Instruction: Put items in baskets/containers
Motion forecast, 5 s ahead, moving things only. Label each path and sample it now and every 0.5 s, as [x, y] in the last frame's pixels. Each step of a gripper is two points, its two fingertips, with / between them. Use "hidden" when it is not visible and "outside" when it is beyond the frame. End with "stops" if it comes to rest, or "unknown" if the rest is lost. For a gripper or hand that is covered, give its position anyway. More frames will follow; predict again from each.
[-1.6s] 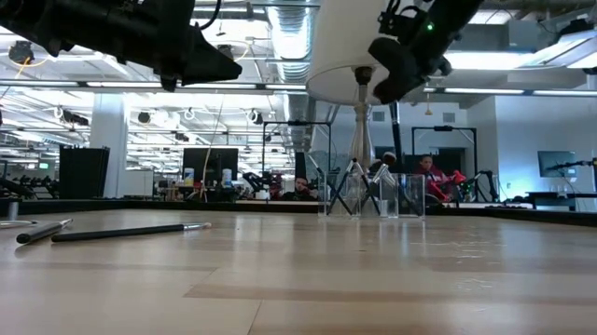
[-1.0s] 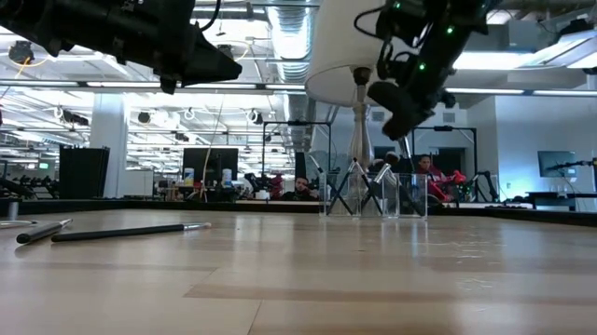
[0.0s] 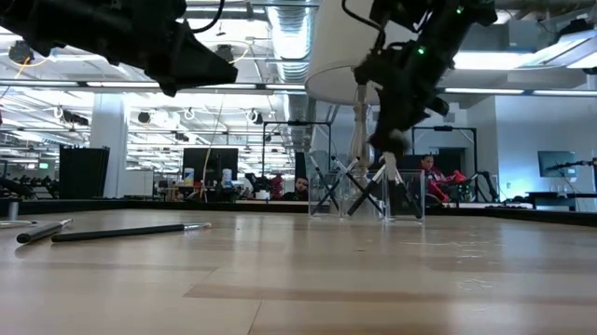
slim black brush with pale tip: [131, 232] [131, 232] [131, 232] [131, 232] [131, 232] [131, 231] [136, 218] [161, 150] [212, 70] [247, 22] [249, 8]
robot's left gripper: [235, 78]/[236, 74] [211, 120]/[212, 107] [198, 175]/[199, 163] [203, 100]/[205, 87] [180, 189]/[185, 187] [176, 234]/[184, 238] [191, 236]/[191, 236] [222, 146]/[222, 146] [264, 64]/[265, 64] outside outside
robot's right gripper: [376, 141]/[382, 142] [349, 111]/[359, 115] [314, 49]/[322, 57] [303, 37]/[310, 43] [294, 45]/[299, 51] [294, 80]/[299, 85] [291, 66]/[291, 74] [272, 137]/[277, 145] outside outside/[313, 12] outside

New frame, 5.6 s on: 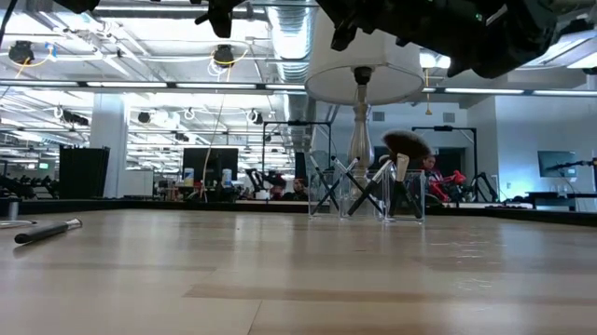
slim black brush with pale tip: [241, 3] [260, 7] [283, 32] [339, 98] [335, 143] [330, 173] stops
thin black brush with dark tip: [7, 223] [7, 223] [7, 223] [7, 223] [7, 223] [7, 223] [7, 223] [7, 223] [9, 223] [22, 223] [64, 222]
robot's left gripper: outside outside outside [286, 17]/[289, 10] [285, 26]/[288, 19] [229, 130]/[234, 125] [143, 140]/[148, 129] outside outside [29, 229]/[31, 229] [106, 223]/[106, 223]
robot's right gripper: outside outside [296, 2]/[296, 3] [351, 80]/[351, 80] [327, 133]/[329, 133] [297, 96]/[307, 96] [275, 44]/[287, 46] [276, 44]/[287, 46] [276, 44]/[287, 46] [277, 49]/[288, 52] [281, 62]/[291, 63]

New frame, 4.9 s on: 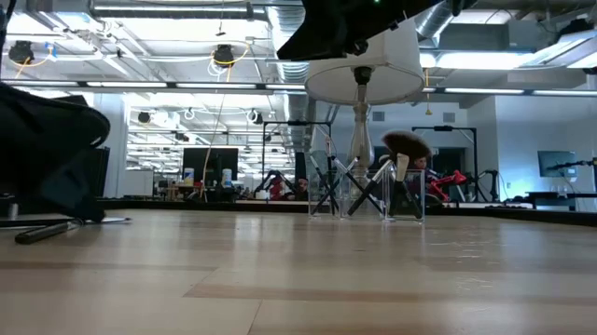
thin black brush with dark tip: [58, 222] [87, 220] [94, 220] [97, 220] [98, 220] [139, 143] [190, 47] [212, 8] [233, 18] [233, 18] [277, 58]
robot's left gripper: [97, 224]/[97, 224] [134, 216]/[135, 216] [134, 223]/[143, 222] [136, 224]/[143, 225] [142, 220]/[143, 220] [200, 125]/[201, 124] outside outside [271, 4]/[272, 3] stops
robot's right gripper: [279, 56]/[289, 58] [271, 94]/[281, 96] [272, 93]/[281, 95] [272, 93]/[281, 95] [272, 65]/[279, 69] [332, 25]/[333, 37] outside/[292, 20] outside/[276, 6] outside/[275, 9] [275, 1]/[275, 2] [274, 21]/[274, 21]

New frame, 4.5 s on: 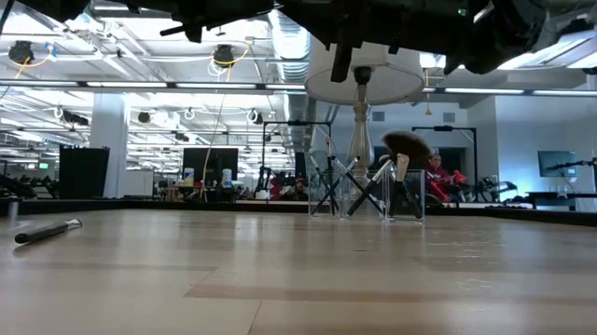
thin black brush with dark tip: [233, 18] [277, 58] [315, 98] [345, 138] [374, 178] stops
thick black makeup brush: [48, 232] [48, 232] [48, 232] [48, 232] [48, 232] [48, 232] [48, 232] [46, 232] [46, 231] [45, 228] [36, 226]
robot's left gripper: [271, 4]/[272, 4] [270, 7]/[273, 2] [266, 15]/[270, 11] [266, 16]/[270, 11] [266, 17]/[269, 12] [254, 38]/[256, 28] [157, 109]/[159, 93] [55, 216]/[65, 209] [66, 214]/[78, 207] [56, 212]/[68, 207] [56, 230]/[69, 226]
robot's right gripper: [275, 1]/[275, 2] [274, 21]/[274, 21] [353, 44]/[353, 45] [378, 106]/[379, 106] [366, 133]/[370, 134] [352, 75]/[356, 78] [346, 53]/[350, 58] stops

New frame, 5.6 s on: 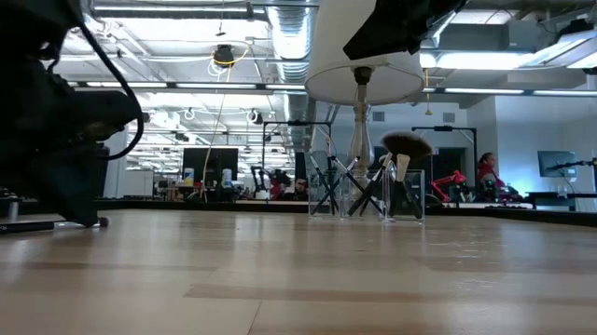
thick black makeup brush: [39, 226] [71, 218] [129, 181] [179, 57] [200, 7] [200, 17] [225, 33] [342, 58] [407, 101] [409, 132] [410, 162]
robot's left gripper: [85, 234]/[86, 234] [135, 209]/[136, 209] [173, 169]/[174, 169] outside outside outside outside stops
robot's right gripper: [345, 52]/[348, 56] [328, 41]/[330, 48] [239, 108]/[242, 121] [193, 35]/[197, 68] outside/[194, 4] [190, 0]/[191, 5] [198, 35]/[199, 36] [343, 46]/[343, 47] [400, 114]/[401, 114] [409, 139]/[410, 140] [411, 146]/[414, 147]

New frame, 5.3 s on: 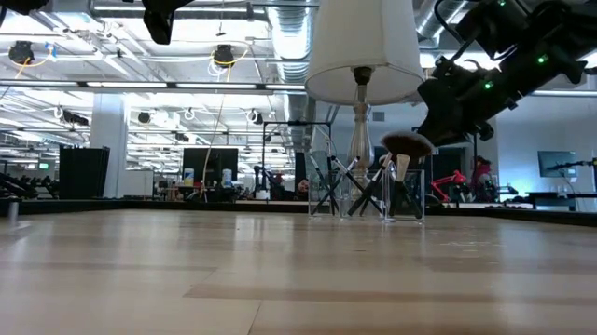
robot's left gripper: outside outside [145, 7]/[145, 7] [144, 46]/[144, 46] [140, 42]/[140, 42] [145, 54]/[145, 54] [148, 68]/[148, 68] stops
robot's right gripper: [409, 145]/[416, 147] outside/[420, 5] [471, 12]/[471, 12] [492, 31]/[492, 31] [493, 38]/[493, 38] [492, 66]/[492, 66] stops

